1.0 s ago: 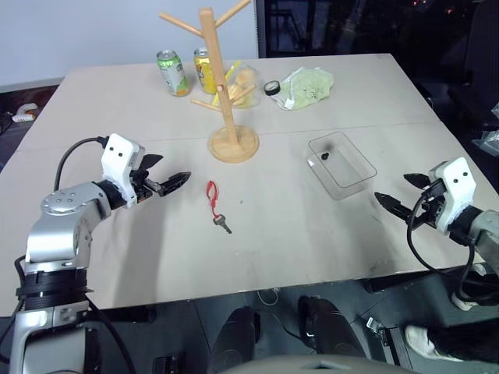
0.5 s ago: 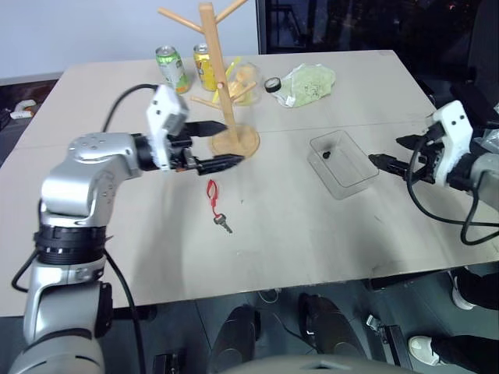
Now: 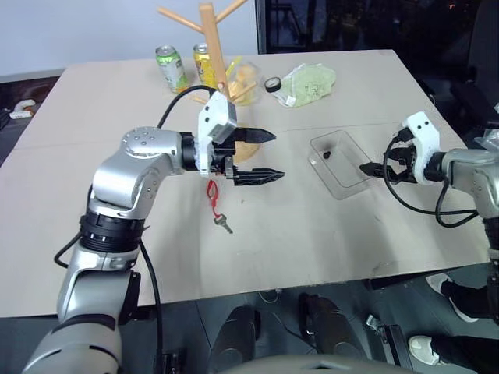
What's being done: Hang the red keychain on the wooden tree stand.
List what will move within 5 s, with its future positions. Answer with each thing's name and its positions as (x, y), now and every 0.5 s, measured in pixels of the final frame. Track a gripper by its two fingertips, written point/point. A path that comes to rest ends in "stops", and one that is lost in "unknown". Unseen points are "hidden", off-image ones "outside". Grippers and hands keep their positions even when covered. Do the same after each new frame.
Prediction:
clear plastic container: (342, 164) (342, 164) (353, 154) (375, 133) (387, 137) (387, 137) (387, 137) (387, 137) (387, 137) (387, 137) hidden
red keychain with key: (217, 206) (217, 206) (217, 206) (217, 206) (217, 206) (217, 206) (217, 206) (217, 206) (216, 206) (210, 203) (203, 118)
left gripper: (285, 174)/(277, 137) (293, 171)/(283, 135) (296, 169)/(284, 133) (304, 162)/(291, 128) (311, 157)/(297, 122) (257, 171)/(235, 144) (216, 206)/(182, 197) (232, 204)/(197, 200) (225, 201)/(203, 201) (203, 202)/(199, 202) (202, 125)/(197, 122)
right gripper: (359, 167)/(384, 153) (354, 161)/(360, 159) (366, 148)/(371, 146) (387, 131)/(392, 128) (391, 132)/(395, 130) (344, 113)/(367, 102) (302, 179)/(310, 148) (304, 187)/(307, 152) (304, 183)/(308, 147) (301, 175)/(307, 140) (288, 150)/(307, 115)

